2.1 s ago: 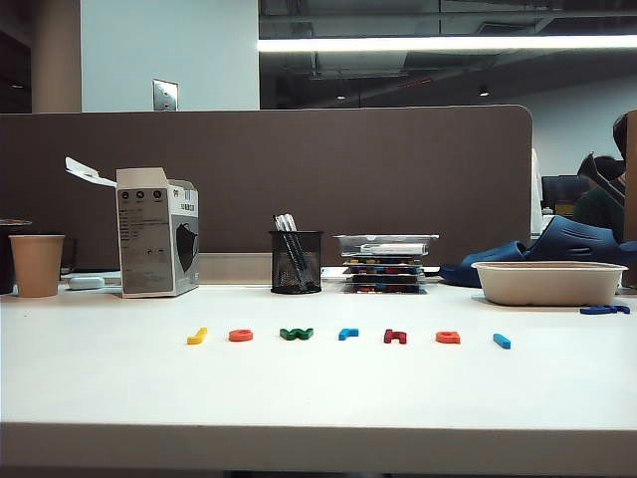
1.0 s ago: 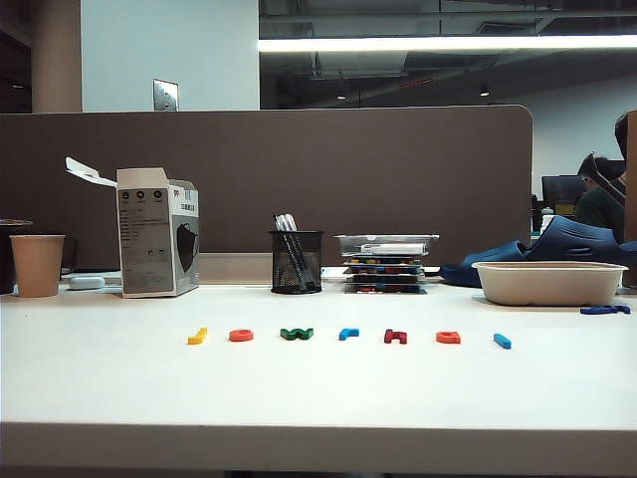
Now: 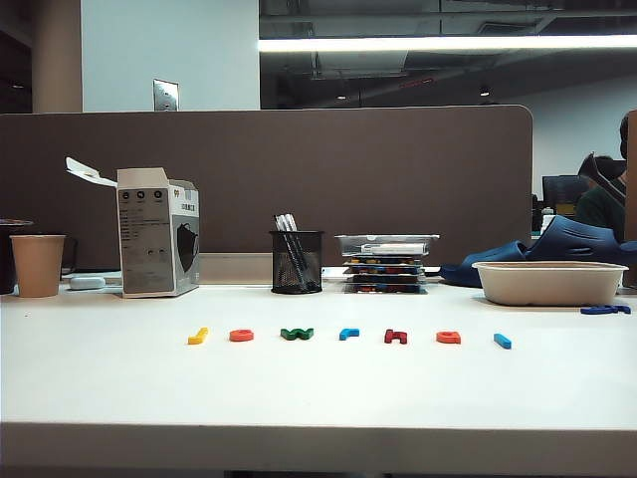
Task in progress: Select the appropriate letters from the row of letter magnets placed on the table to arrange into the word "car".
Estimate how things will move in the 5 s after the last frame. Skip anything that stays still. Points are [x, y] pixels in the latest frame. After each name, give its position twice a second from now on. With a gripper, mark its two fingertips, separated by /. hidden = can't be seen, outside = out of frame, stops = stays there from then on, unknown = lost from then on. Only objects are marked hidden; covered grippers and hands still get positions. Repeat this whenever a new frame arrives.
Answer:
robot's right gripper: outside outside outside outside outside outside outside outside outside outside [588, 61]/[589, 61]

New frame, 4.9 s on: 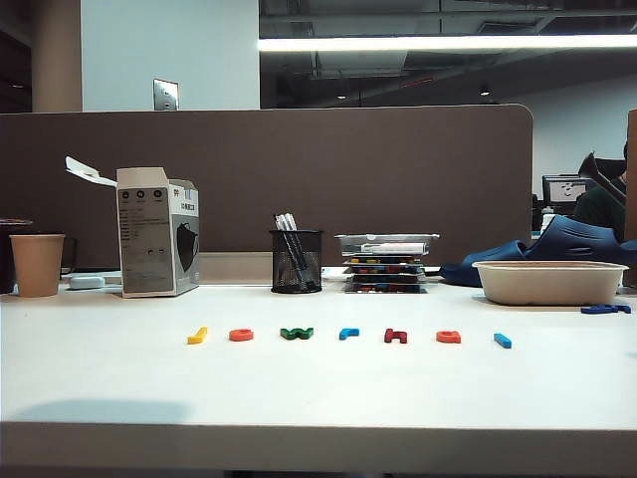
robot's right gripper: [631, 39]/[632, 39] [449, 121]/[468, 135] [347, 187]/[386, 213] [289, 215]/[333, 235] [242, 272]/[291, 283] [219, 285]/[270, 294] [220, 312]/[270, 319] [211, 319]/[260, 326] [215, 321]/[263, 327] [213, 327]/[261, 331] [213, 333]/[252, 336]

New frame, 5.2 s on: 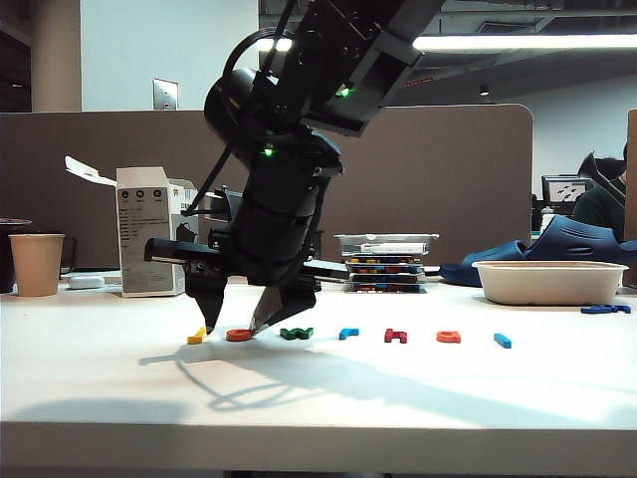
robot's right gripper: [213, 333]/[253, 336] [218, 339]/[258, 340] [229, 340]/[255, 341] [232, 341]/[252, 342] [226, 347]/[247, 348] [209, 353]/[231, 355] [208, 342]/[258, 347] [219, 328]/[266, 335] [224, 322]/[268, 330] [211, 322]/[254, 331] [216, 333]/[248, 336]

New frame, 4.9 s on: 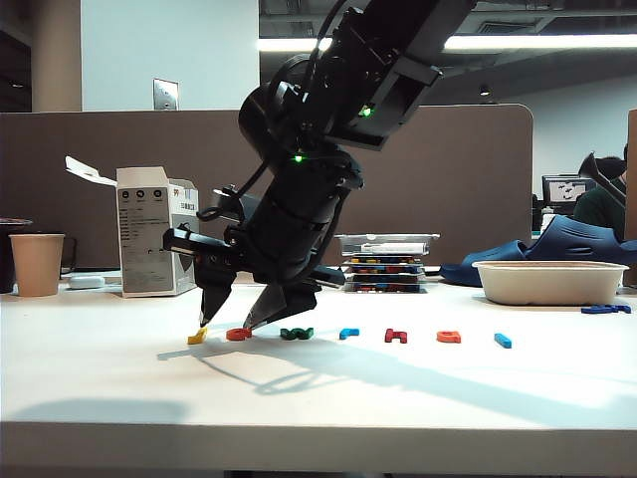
orange letter c magnet: [239, 334] [245, 338] [257, 343] [263, 346] [263, 346] [263, 346] [263, 346] [263, 346] [264, 346] [255, 347] [220, 354]
robot's right gripper: [207, 328]/[248, 333] [228, 339]/[251, 340] [230, 340]/[248, 340] [235, 352]/[254, 353] [226, 365]/[243, 365] [235, 350]/[253, 351] [237, 286]/[250, 288] [268, 295]/[270, 295] [267, 333]/[269, 334] [255, 337]/[255, 337] [219, 349]/[219, 349]

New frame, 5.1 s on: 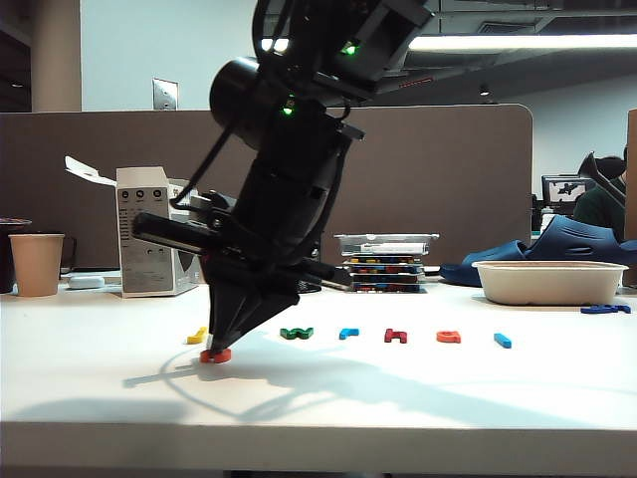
orange letter c magnet: [215, 356] [199, 368] [218, 369] [228, 368] [228, 368] [228, 368] [228, 368] [232, 368] [238, 365] stops
robot's right gripper: [213, 351]/[213, 351] [195, 367]/[195, 367] [212, 364]/[212, 364] [219, 343]/[219, 343] [225, 344]/[225, 344] [216, 342]/[216, 342] [225, 363]/[226, 363] [247, 366]/[247, 366] [254, 361]/[255, 361] [270, 356]/[270, 356] [264, 352]/[264, 352]

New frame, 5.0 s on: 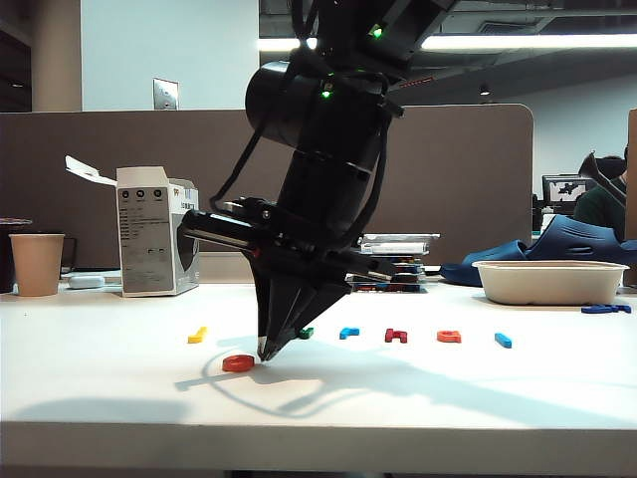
orange letter c magnet: [239, 363] [235, 364] [234, 364] [234, 364] [234, 364] [234, 364] [234, 364] [234, 364] [232, 365] [222, 366] [220, 366]
robot's right gripper: [264, 353]/[264, 353] [252, 346]/[253, 346] [272, 359]/[272, 359] [267, 316]/[267, 316] [250, 302]/[250, 302] [218, 289]/[244, 298] [212, 334]/[251, 345] [195, 329]/[232, 342] [192, 341]/[229, 356] [187, 351]/[221, 365] [197, 369]/[221, 377]

